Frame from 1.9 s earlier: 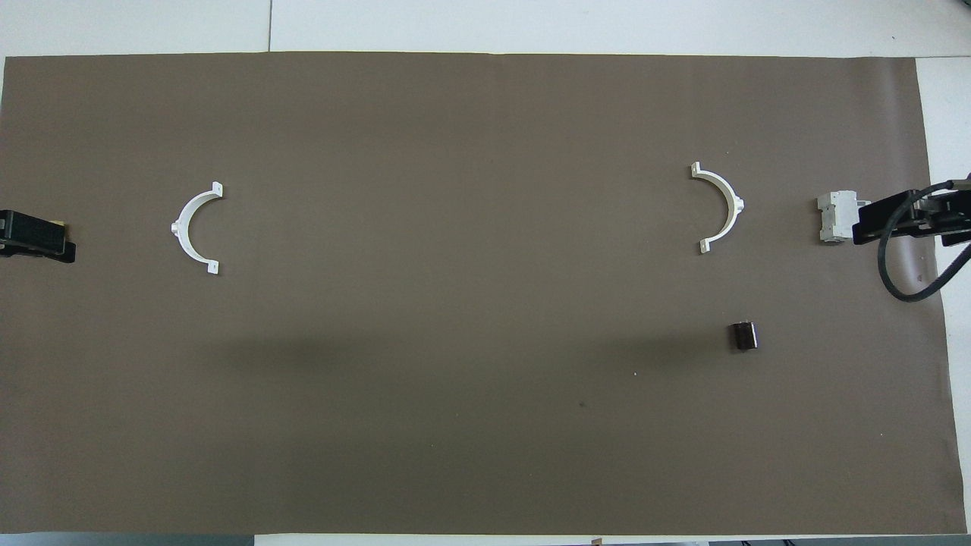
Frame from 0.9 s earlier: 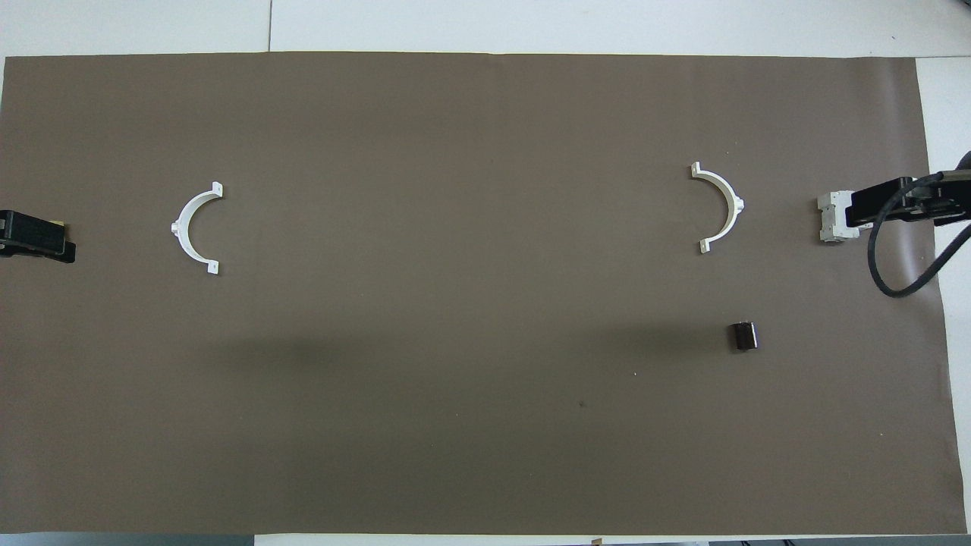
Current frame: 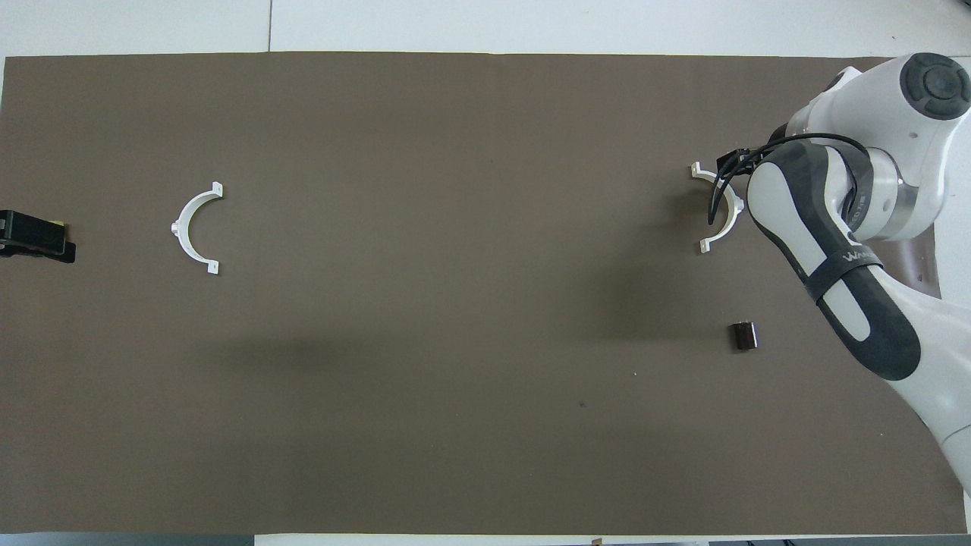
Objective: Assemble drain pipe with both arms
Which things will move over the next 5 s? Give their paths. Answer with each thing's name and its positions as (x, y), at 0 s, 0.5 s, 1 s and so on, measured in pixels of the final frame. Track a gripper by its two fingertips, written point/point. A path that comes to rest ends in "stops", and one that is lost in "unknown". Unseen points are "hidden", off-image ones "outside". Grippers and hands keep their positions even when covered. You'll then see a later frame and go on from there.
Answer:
white half-ring pipe clamp: (197, 228) (197, 228) (197, 228) (197, 228) (197, 228) (197, 228) (197, 228) (201, 229) (217, 221) (297, 223) (407, 237)
white half-ring pipe clamp: (718, 208) (718, 208) (715, 208) (706, 199) (566, 199) (490, 230) (487, 243) stops
robot's left gripper: (63, 252)/outside (64, 252)/outside (65, 256)/outside (80, 239)/(2, 245) (149, 223)/(85, 226) (188, 225)/(132, 224) (204, 226)/(151, 224) (192, 226)/(170, 225) (192, 221)/(180, 221) (278, 217)/(265, 217) (396, 241)/(384, 243)
robot's right gripper: (777, 168)/(724, 174) (746, 198)/(713, 204) (738, 208)/(719, 211) (701, 182)/(690, 184) (534, 213)/(522, 213) (512, 228)/(501, 229) (512, 242)/(500, 244) (532, 223)/(482, 228) (705, 178)/(638, 177) (883, 233)/(799, 228) (902, 244)/(818, 241)

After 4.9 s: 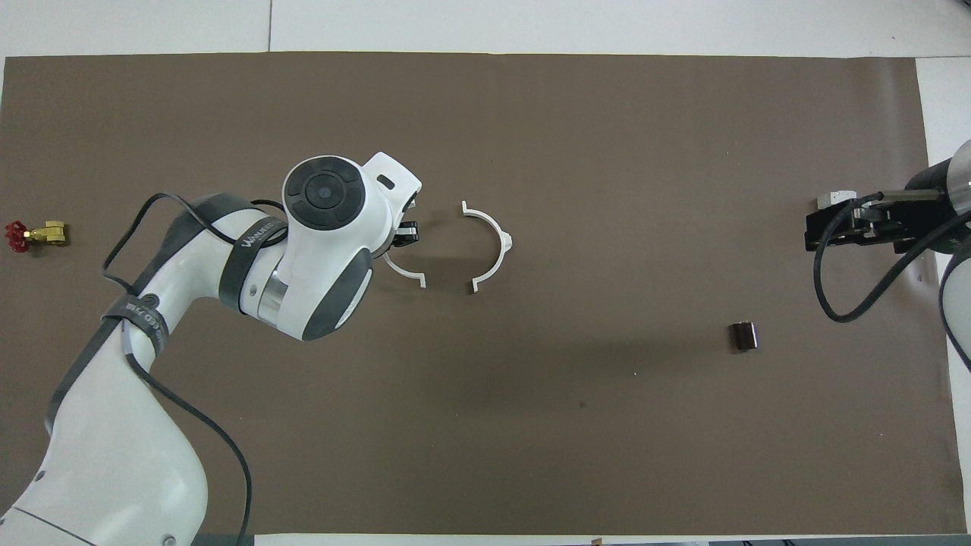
white half-ring pipe clamp: (401, 238) (430, 233) (440, 239) (443, 241) stops
robot's left gripper: (379, 241)/(367, 242) (416, 234)/(404, 236) (432, 249)/(420, 250) (433, 249)/(422, 250) (429, 242)/(418, 243) (432, 244)/(420, 245) (448, 241)/(404, 245) (393, 203)/(338, 215) (302, 199)/(243, 212) (177, 218)/(109, 227) (91, 243)/(15, 254)
robot's right gripper: (894, 244)/(810, 242) (909, 243)/(825, 240) (918, 246)/(834, 241) (919, 245)/(835, 241) (919, 244)/(835, 239) (919, 244)/(835, 239) (919, 243)/(835, 239) (920, 242)/(836, 237) (925, 238)/(840, 233) stops

